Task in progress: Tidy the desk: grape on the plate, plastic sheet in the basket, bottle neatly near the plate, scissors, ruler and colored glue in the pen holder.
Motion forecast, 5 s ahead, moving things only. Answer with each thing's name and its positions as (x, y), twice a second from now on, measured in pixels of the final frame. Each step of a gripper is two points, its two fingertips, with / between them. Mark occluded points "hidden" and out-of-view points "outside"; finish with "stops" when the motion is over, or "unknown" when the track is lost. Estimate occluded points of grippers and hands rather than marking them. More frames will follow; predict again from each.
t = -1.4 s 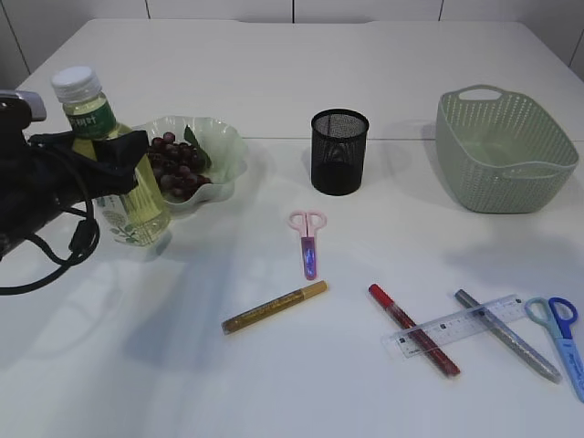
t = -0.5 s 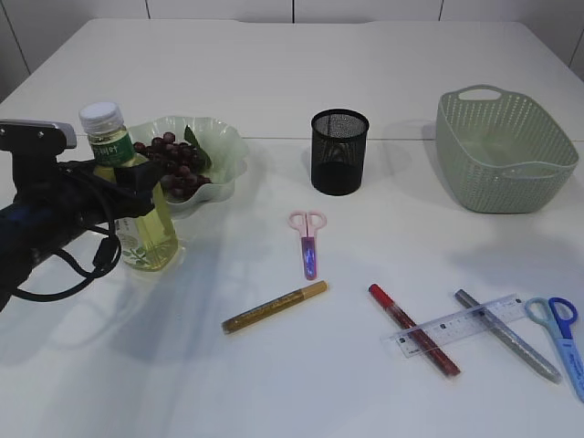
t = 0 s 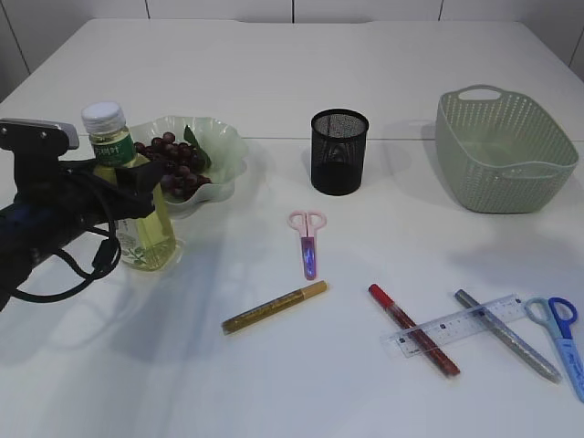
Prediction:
robot's left gripper: (126, 165)/(160, 169) (130, 165)/(167, 173) (126, 146)/(169, 156) (109, 107)/(156, 118) (67, 62)/(119, 71) outside/(53, 63) outside outside outside outside outside
robot's right gripper: outside outside outside outside outside outside outside outside outside (581, 311)/outside (558, 318)/outside

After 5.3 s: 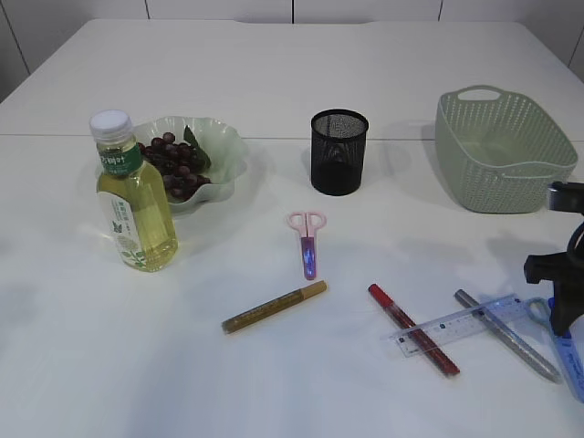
robot's right gripper: (556, 329)/outside (551, 337)/outside (549, 347)/outside (552, 346)/outside (551, 350)/outside (552, 351)/outside (552, 351)/outside (554, 351)/outside (553, 357)/outside stops

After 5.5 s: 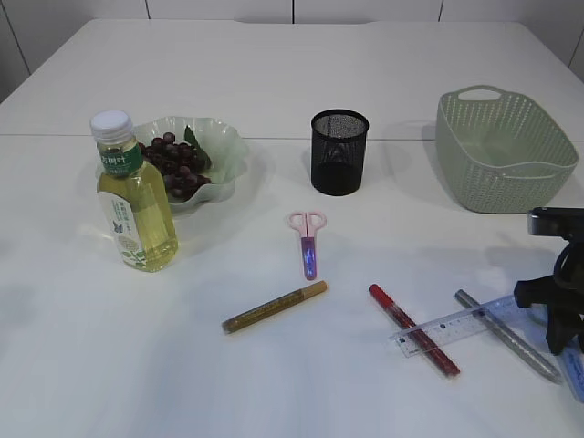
blue scissors: (562, 339) (562, 339) (562, 339) (567, 345) (575, 353) (582, 341) (569, 302) (518, 235) (427, 127) (385, 79) (359, 58)
robot's right gripper: (553, 353)/(581, 353) (555, 352)/(575, 352) (556, 351)/(575, 351) (558, 355)/(577, 355) (569, 366)/outside (579, 357)/outside (569, 313)/outside (507, 241)/(524, 243) (415, 131)/(431, 131) (376, 79)/(390, 79) (340, 55)/(354, 54)

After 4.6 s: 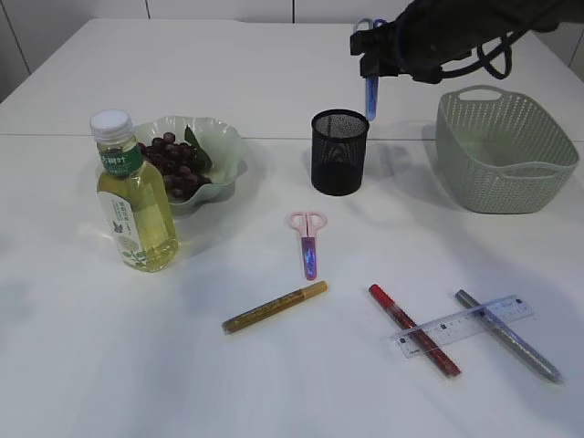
blue scissors: (370, 64) (354, 55) (346, 68) (336, 84) (333, 101) (336, 121) (339, 140) (339, 143) (339, 143) hidden hidden
robot's right gripper: (364, 70)/(378, 71) (341, 55)/(354, 54) (340, 82)/(353, 80) (324, 93)/(337, 91) (323, 96)/(336, 94) (318, 108)/(336, 104) (317, 72)/(337, 67) (342, 115)/(365, 115) (365, 115)/(391, 118) (343, 120)/(380, 126) (274, 167)/(309, 169)

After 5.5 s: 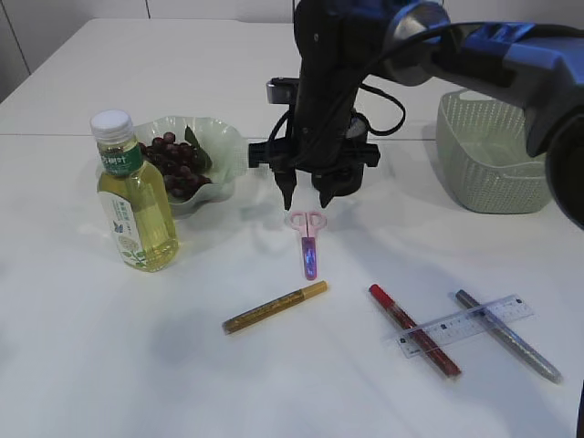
robot's right gripper: (285, 203)/(318, 202) (296, 217)/(328, 213) (288, 238)/(320, 237) (288, 238)/(320, 237) (288, 238)/(319, 236) (288, 239)/(319, 238) (288, 252)/(320, 251) (287, 252)/(319, 251) (290, 263)/(322, 262) (284, 265)/(316, 264) (283, 265)/(315, 264)

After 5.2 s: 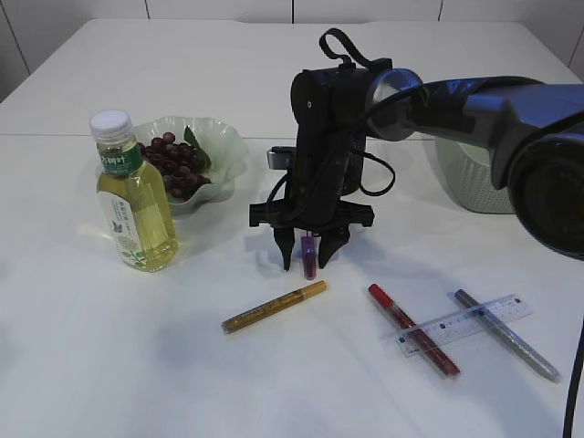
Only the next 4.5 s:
pink scissors: (308, 241) (308, 241) (310, 241) (314, 240) (318, 240) (318, 240) (319, 236) stops
robot's right gripper: (283, 265)/(315, 264) (288, 264)/(319, 262) (295, 263)/(322, 261) (300, 263)/(321, 261) (308, 262)/(320, 261) (310, 262)/(321, 260) (320, 256)/(331, 253) (318, 257)/(328, 254) stops

